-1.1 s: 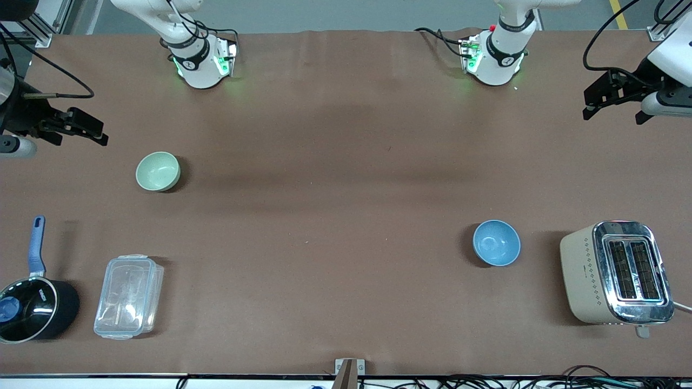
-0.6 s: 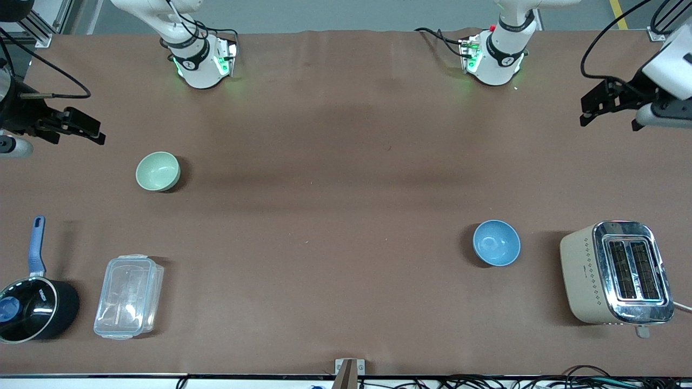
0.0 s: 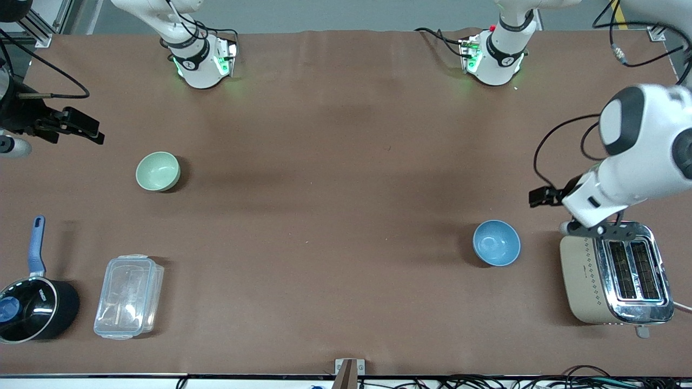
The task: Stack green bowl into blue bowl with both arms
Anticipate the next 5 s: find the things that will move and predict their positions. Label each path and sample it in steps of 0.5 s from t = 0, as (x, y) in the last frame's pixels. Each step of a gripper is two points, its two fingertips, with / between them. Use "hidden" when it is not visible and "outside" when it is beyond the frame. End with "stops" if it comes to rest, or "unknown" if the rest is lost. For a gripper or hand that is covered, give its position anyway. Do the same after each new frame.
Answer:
green bowl: (158, 172) (158, 172) (158, 172) (158, 172) (158, 172) (159, 172) (170, 174) (191, 178) (212, 182) (251, 184) (299, 184)
blue bowl: (496, 243) (496, 243) (487, 243) (479, 242) (398, 214) (337, 192) (318, 190) stops
robot's left gripper: (533, 204)/(570, 208) (512, 232)/(541, 233) (514, 241)/(525, 241) (499, 244)/(501, 244) (417, 213)/(419, 212) (350, 183)/(352, 183) (335, 190)/(337, 190) (332, 202)/(351, 199) (420, 224)/(455, 215) (502, 196)/(545, 189) (562, 151)/(608, 150)
robot's right gripper: (60, 140)/(102, 141) (45, 144)/(84, 145) (60, 167)/(92, 165) (93, 175)/(121, 174) (121, 180)/(144, 179) (137, 176)/(154, 175) (147, 173)/(148, 173) (141, 173)/(142, 173) (168, 180)/(169, 180) (235, 184)/(236, 184) (281, 183)/(282, 183)

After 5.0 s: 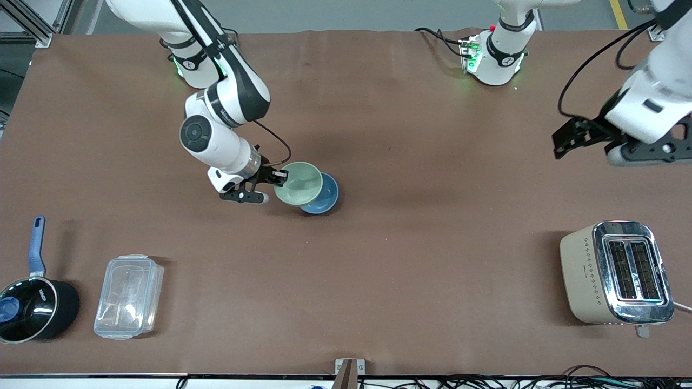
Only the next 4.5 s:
green bowl: (298, 184) (307, 186) (309, 188) (318, 188) stops
robot's left gripper: (559, 154)/(605, 152) (573, 129)/(619, 129) (571, 125)/(617, 126) (569, 127)/(614, 127) (563, 128)/(609, 129) (563, 129)/(609, 130) (564, 129)/(609, 130) (565, 129)/(611, 130) (571, 129)/(618, 129) (573, 130)/(620, 130)
robot's right gripper: (280, 183)/(281, 183) (289, 185)/(290, 185) (290, 187)/(292, 187) (300, 186)/(302, 186) (298, 187)/(302, 188) (282, 190)/(303, 193) (211, 195)/(241, 200) (127, 162)/(161, 166) (62, 119)/(101, 122) (27, 110)/(73, 112)

